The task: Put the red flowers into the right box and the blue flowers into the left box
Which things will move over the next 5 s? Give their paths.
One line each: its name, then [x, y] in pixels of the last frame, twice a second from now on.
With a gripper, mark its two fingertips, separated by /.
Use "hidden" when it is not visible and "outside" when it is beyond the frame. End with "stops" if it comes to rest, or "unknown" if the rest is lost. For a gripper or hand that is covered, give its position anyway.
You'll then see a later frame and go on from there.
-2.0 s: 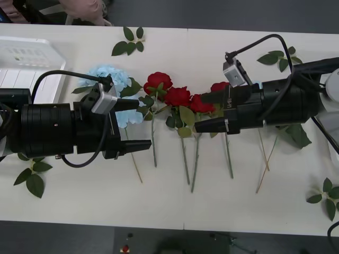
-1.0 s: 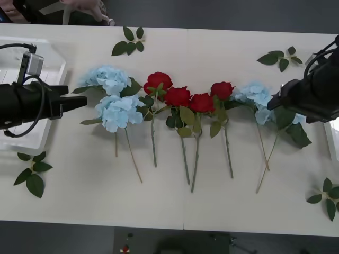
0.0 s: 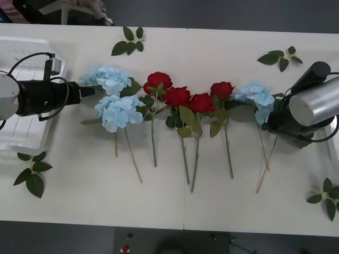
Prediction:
blue hydrangea: [110, 95] [110, 95] [111, 94] [110, 92] [112, 87] [54, 59] [3, 96] [10, 105] [10, 105] [10, 105] hidden
blue hydrangea: [281, 132] [281, 132] [280, 132] [274, 130] [281, 110] [284, 93] [267, 77] [215, 66] [161, 42] [150, 32] [151, 33]
blue hydrangea: [253, 111] [252, 111] [251, 113] [252, 115] [256, 102] stops
left gripper: [95, 91]/[87, 91] [109, 99]/[101, 92] [115, 99]/[109, 93] [114, 95]/[111, 93] [111, 93]/[109, 91] [56, 59]/[53, 57] outside outside [62, 69]/[50, 58] [130, 99]/[115, 79] [160, 99]/[146, 86]
right gripper: [262, 129]/[275, 120] [263, 132]/[281, 128] [265, 132]/[281, 131] [265, 131]/[269, 131] [272, 115]/[276, 114] [281, 101]/[285, 100] [263, 90]/[267, 88] [212, 83]/[214, 81] [159, 59]/[162, 57] [146, 41]/[149, 39] [147, 42]/[150, 40]

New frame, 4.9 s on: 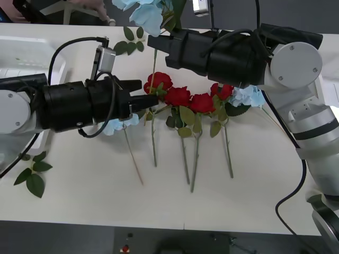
blue hydrangea: [151, 33] [151, 33] [145, 33] [91, 31] [12, 34] [22, 87] [22, 83] stops
blue hydrangea: [256, 103] [256, 103] [256, 103] [256, 103] [256, 103] [256, 103] [256, 103] [258, 99] [259, 97] stops
left gripper: [158, 99]/[142, 84] [168, 95]/[164, 93] [151, 93]/[148, 92] [88, 89]/[85, 87] outside outside [9, 90]/[3, 87] [60, 129]/[48, 129] [108, 149]/[96, 149] [131, 142]/[117, 141] [133, 136]/[124, 135]
right gripper: [147, 42]/[150, 40] [147, 42]/[150, 40] [139, 44]/[151, 42] [136, 52]/[156, 49] [225, 110]/[233, 105] [248, 123]/[261, 114] [239, 121]/[255, 110] [241, 113]/[258, 106] [243, 106]/[259, 103] [249, 104]/[263, 102] [254, 102]/[262, 101]

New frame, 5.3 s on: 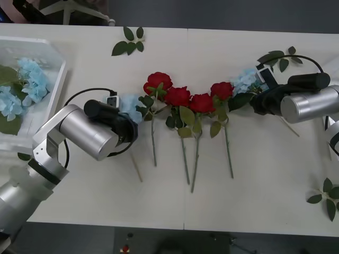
blue hydrangea: [121, 125] [118, 117] [35, 94] [15, 94] [20, 103] stops
blue hydrangea: [257, 93] [255, 93] [245, 80] [205, 57] [166, 41] [157, 44] [147, 47] [145, 46] [128, 46] [79, 53] [29, 61]
left gripper: [129, 134]/[125, 133] [121, 124]/[118, 123] [21, 114]/[18, 112] outside [33, 114]/[20, 107] [101, 113]/[86, 108] [168, 112]/[151, 110] [161, 100]/[158, 99] [141, 97]/[138, 96] outside outside
right gripper: [256, 101]/[260, 99] [256, 101]/[259, 99] [242, 91]/[245, 89] [208, 75]/[211, 72] [169, 62]/[173, 61] [158, 65]/[161, 63] [146, 68]/[149, 66] [146, 68]/[150, 66] [145, 69]/[154, 66] [169, 92]/[179, 86] [194, 115]/[204, 106]

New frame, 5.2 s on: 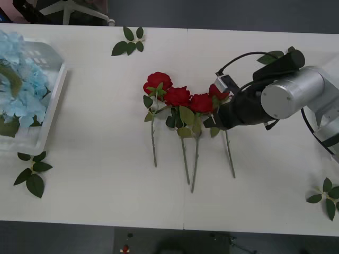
blue hydrangea: [10, 63] [10, 69] [11, 72] stops
red rose: [156, 108] [156, 108] [156, 108] [156, 108] [156, 108] [157, 109] [159, 107] [157, 88] [153, 60] [182, 39] [228, 28]
red rose: [222, 119] [222, 119] [223, 119] [224, 119] [224, 119] [224, 121] [225, 121] [258, 98] [311, 61] hidden hidden
left gripper: outside outside [53, 104]/[26, 86] [97, 108]/[80, 101] [150, 107]/[137, 107] [169, 115]/[152, 112] [165, 118]/[155, 114] [159, 102]/[155, 100] [155, 80]/[152, 78] [189, 50]/[185, 49] [240, 25]/[236, 24]
right gripper: [204, 124]/[214, 114] [204, 116]/[215, 110] [209, 111]/[219, 106] [218, 110]/[227, 105] [225, 113]/[233, 108] [223, 120]/[234, 116] [223, 121]/[230, 118] outside outside outside outside

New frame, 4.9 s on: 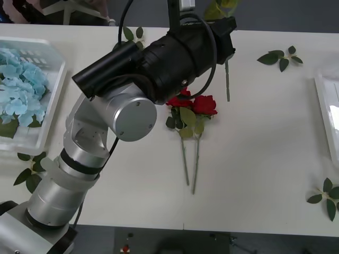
red rose: [224, 26] [244, 34] [248, 35] [248, 35] [248, 35] [248, 35] [248, 35] [248, 36] [244, 35] hidden hidden
left gripper: [235, 22]/[231, 21] [253, 37]/[249, 36] [258, 38]/[255, 37] [258, 38]/[255, 37] [258, 38]/[255, 37] [258, 38]/[255, 37] [258, 38]/[255, 37] [258, 37]/[251, 37] [256, 36]/[235, 38] [233, 51]/[209, 53] [197, 77]/[181, 77]
right gripper: outside outside outside outside [277, 87]/[288, 68] [256, 108]/[257, 85] [219, 106]/[224, 84] [201, 97]/[206, 88] [198, 93]/[201, 90] outside outside

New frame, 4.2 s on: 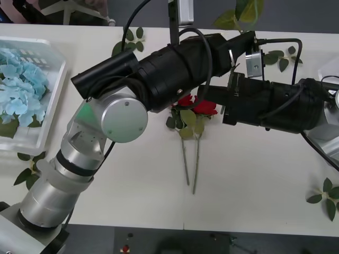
red rose: [241, 34] hidden hidden hidden hidden [335, 84] [334, 86] hidden hidden hidden hidden
red rose: [179, 124] [179, 124] [179, 124] [179, 124] [179, 124] [179, 124] [177, 123] [167, 103] [168, 66] [201, 43] [215, 33]
left gripper: [255, 35]/[225, 39] [219, 62]/[198, 63] [183, 88]/[170, 87] [168, 104]/[159, 103] [183, 115]/[171, 113] [184, 122]/[175, 120] [178, 119]/[174, 117] [170, 101]/[167, 99] [171, 61]/[168, 59] [206, 23]/[202, 22] [218, 8]/[215, 6]
right gripper: [197, 92]/[200, 90] outside outside outside outside outside [280, 119]/[292, 113] [239, 126]/[250, 120] [214, 125]/[226, 118] [211, 102]/[225, 100] [213, 92]/[229, 89]

